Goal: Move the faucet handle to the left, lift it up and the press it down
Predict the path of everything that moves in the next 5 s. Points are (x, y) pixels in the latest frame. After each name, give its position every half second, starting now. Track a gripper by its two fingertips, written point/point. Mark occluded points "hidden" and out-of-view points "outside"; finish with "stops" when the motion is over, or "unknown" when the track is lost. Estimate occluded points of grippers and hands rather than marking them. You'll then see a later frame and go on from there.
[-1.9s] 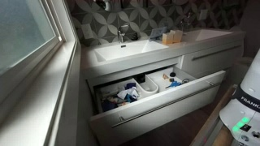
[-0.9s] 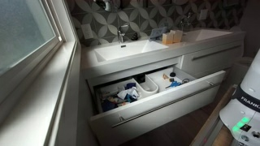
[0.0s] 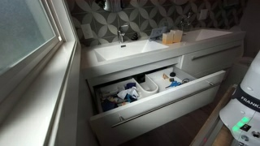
gripper: outside outside outside outside (134, 7)/(127, 9) (125, 16)/(124, 16) (126, 18)/(126, 18) (126, 20)/(125, 20) (125, 23)/(125, 23) (126, 24)/(126, 24) (127, 25)/(127, 25)

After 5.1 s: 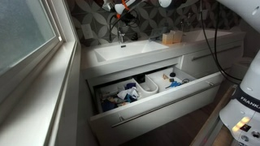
gripper: (127, 25)/(127, 25) (125, 27)/(125, 27) (123, 28)/(123, 28) (122, 29)/(121, 29) (122, 30)/(122, 30) (122, 30)/(122, 30) (121, 31)/(121, 31) (121, 31)/(121, 31) (121, 31)/(121, 31) (120, 30)/(120, 30) (120, 29)/(120, 29)

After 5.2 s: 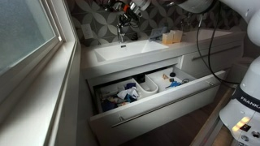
gripper: (120, 29)/(120, 29) (120, 28)/(120, 28) (120, 30)/(120, 30) (124, 30)/(124, 30) (130, 23)/(126, 21) (128, 19)/(119, 14) (126, 18)/(117, 14) (121, 22)/(117, 19) (119, 23)/(118, 23) (119, 25)/(119, 25) (119, 27)/(119, 27)

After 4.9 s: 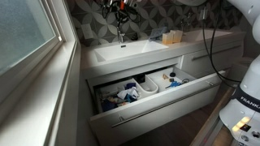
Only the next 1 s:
gripper: (119, 27)/(119, 27) (123, 21)/(121, 20) (142, 7)/(133, 7)

